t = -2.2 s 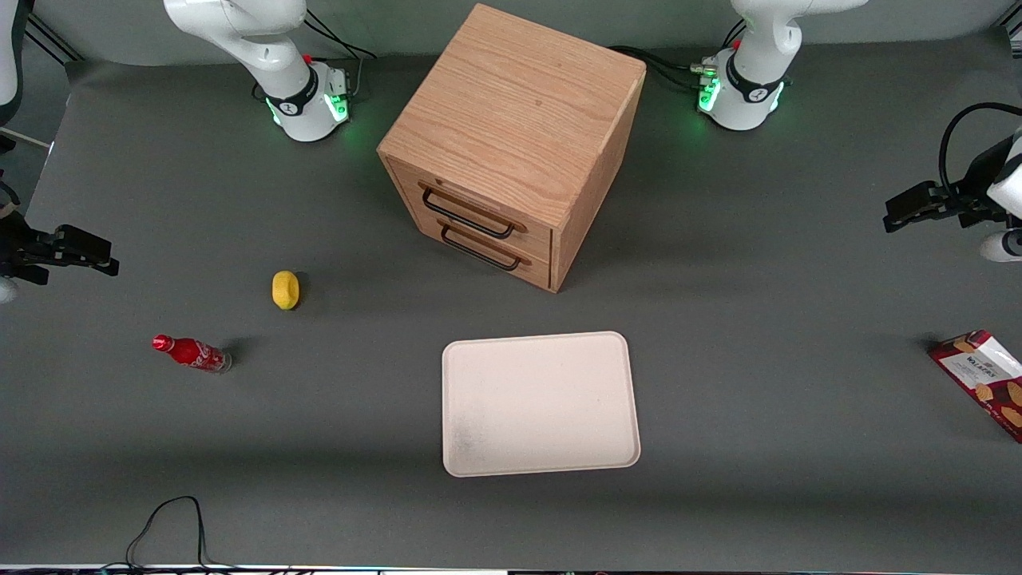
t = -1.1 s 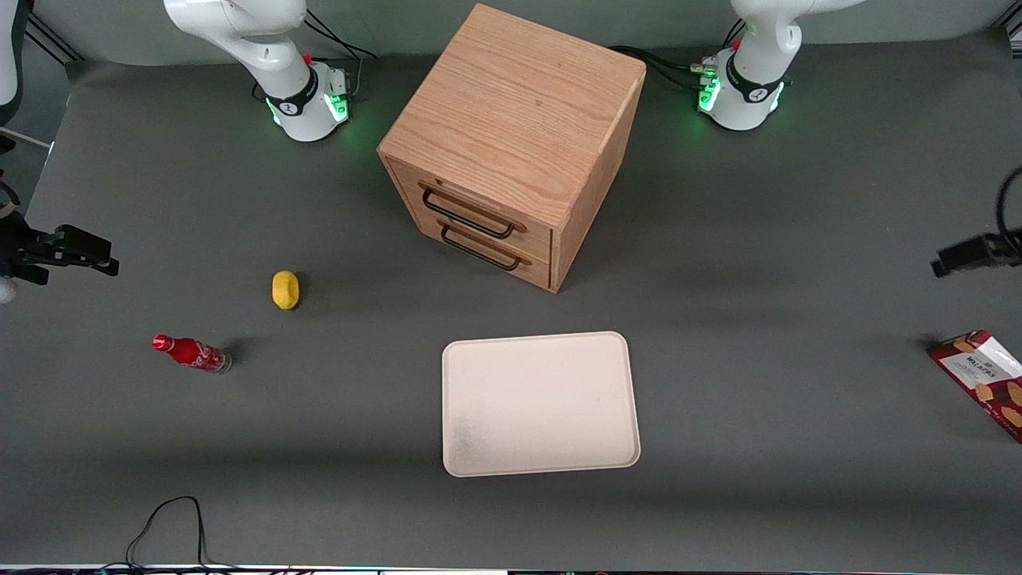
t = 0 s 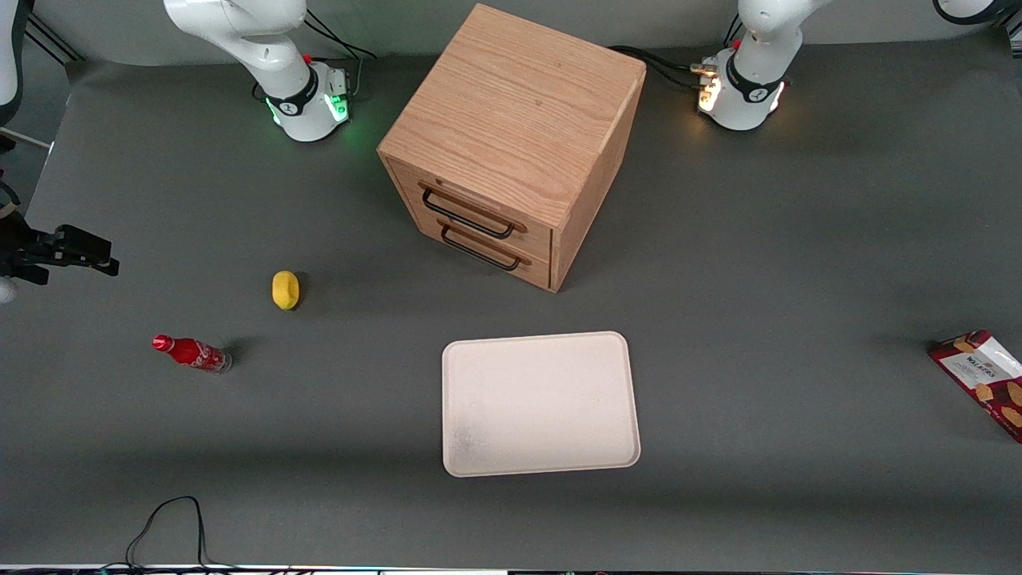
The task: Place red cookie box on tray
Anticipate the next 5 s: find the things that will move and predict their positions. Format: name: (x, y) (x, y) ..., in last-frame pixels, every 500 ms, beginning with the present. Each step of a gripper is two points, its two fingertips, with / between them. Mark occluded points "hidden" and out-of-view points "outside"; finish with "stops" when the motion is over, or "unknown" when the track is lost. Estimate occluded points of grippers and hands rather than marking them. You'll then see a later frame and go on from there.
red cookie box: (996, 385) (996, 385) (996, 385) (996, 385) (996, 385) (1008, 377) (1020, 368) hidden hidden (968, 342) (790, 342)
gripper: outside outside (1014, 384)/outside (1004, 395)/outside (1008, 391)/outside (1013, 384)/(1014, 383) outside outside outside (986, 338)/(989, 337) (783, 335)/(785, 335)

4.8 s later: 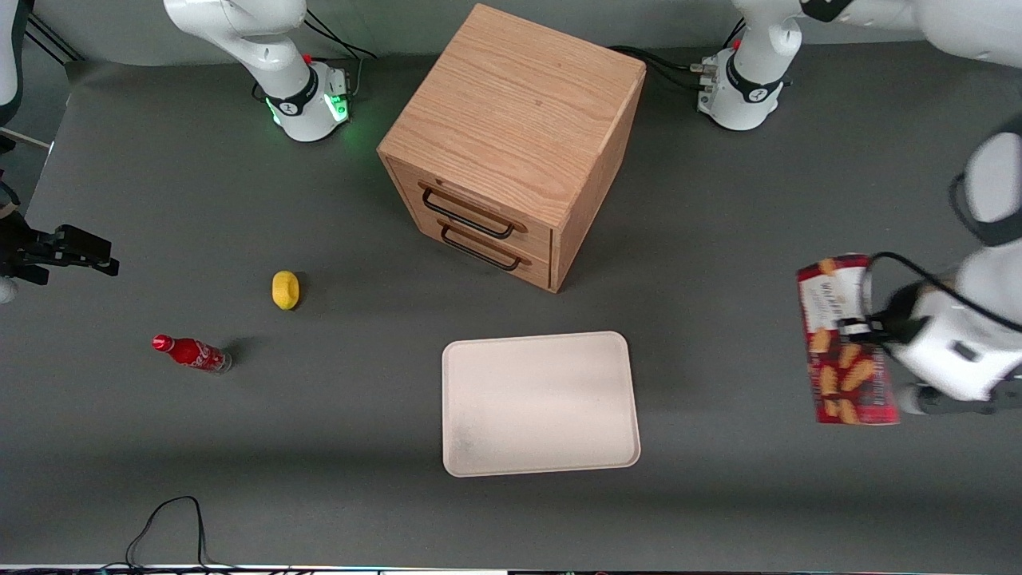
red cookie box: (848, 340) (697, 344) (637, 358) (622, 381) (615, 391) stops
gripper: (847, 338)/(849, 338) (694, 342)/(696, 341) (636, 352)/(638, 352) (621, 378)/(623, 377) (614, 388)/(615, 388) (611, 392)/(615, 392) (601, 390)/(642, 384) (676, 314)/(737, 303) (825, 266)/(892, 259) (869, 271)/(937, 266) (870, 273)/(939, 268)

